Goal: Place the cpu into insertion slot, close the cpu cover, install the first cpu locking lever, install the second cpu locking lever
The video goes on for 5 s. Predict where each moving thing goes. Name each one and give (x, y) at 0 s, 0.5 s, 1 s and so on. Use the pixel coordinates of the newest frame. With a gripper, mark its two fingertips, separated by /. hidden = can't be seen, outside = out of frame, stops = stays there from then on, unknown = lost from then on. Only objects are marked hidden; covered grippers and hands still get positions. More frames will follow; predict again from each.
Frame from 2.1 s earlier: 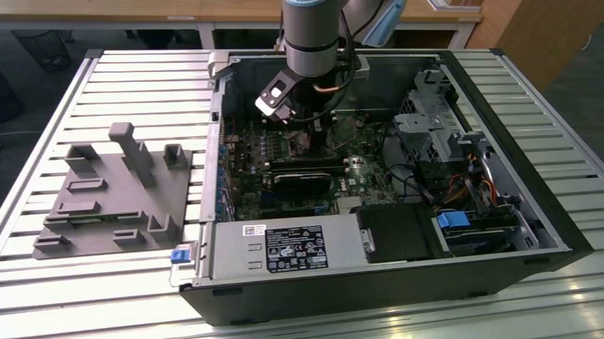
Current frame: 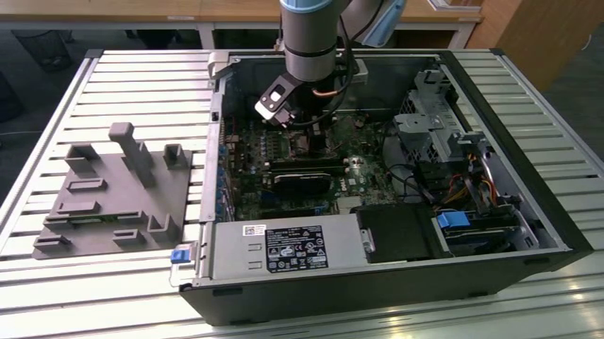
gripper: (320, 171)/(316, 154) (320, 171)/(316, 154) (320, 172)/(315, 152) (320, 172)/(315, 152) (320, 171)/(315, 151) (320, 170)/(316, 149) (319, 166)/(316, 152) (319, 161)/(317, 155) (318, 158)/(318, 157) stops

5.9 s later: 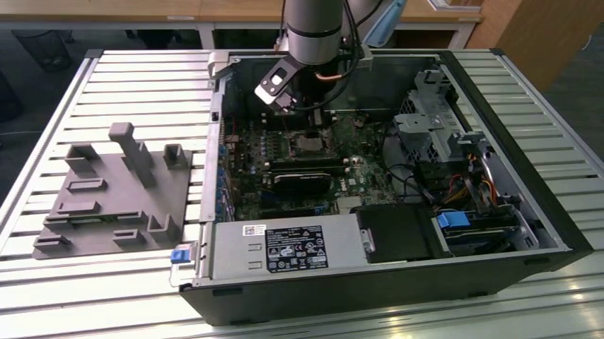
gripper: (318, 154)/(317, 154) (318, 153)/(318, 153) (318, 152)/(318, 152) (318, 150)/(318, 150) (318, 149)/(318, 149) (318, 151)/(318, 151) (321, 151)/(321, 151) (322, 149)/(322, 149) (324, 147)/(324, 147) (328, 146)/(328, 146) (331, 145)/(331, 145)

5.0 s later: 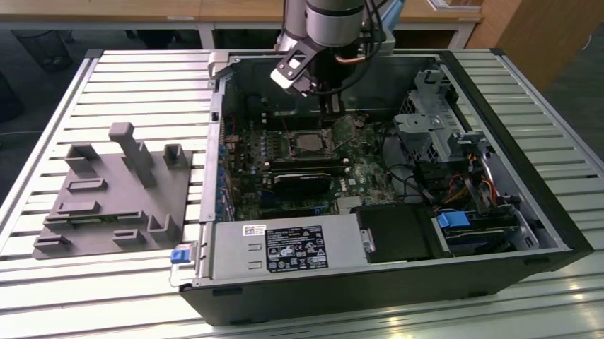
gripper: (331, 145)/(331, 145) (334, 142)/(334, 142) (340, 141)/(340, 141) (342, 141)/(342, 141) (344, 141)/(344, 141) (346, 141)/(346, 140) (347, 140)/(347, 140) (349, 140)/(349, 139) (354, 139)/(354, 139) (358, 137)/(358, 137) (360, 136)/(360, 136)

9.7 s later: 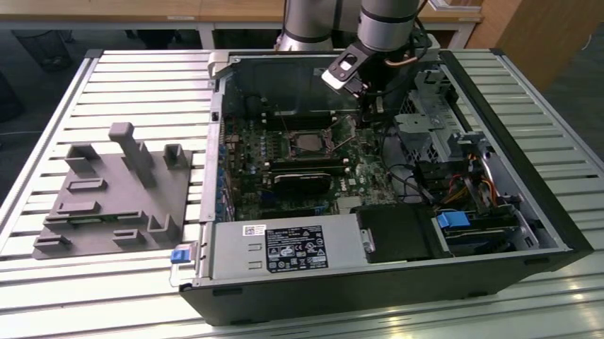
gripper: (370, 141)/(370, 141) (369, 142)/(369, 142) (366, 142)/(366, 142) (364, 142)/(364, 142) (362, 142)/(361, 142) (359, 143)/(359, 143) (357, 143)/(357, 143) (355, 143)/(355, 143) (352, 143)/(352, 143) stops

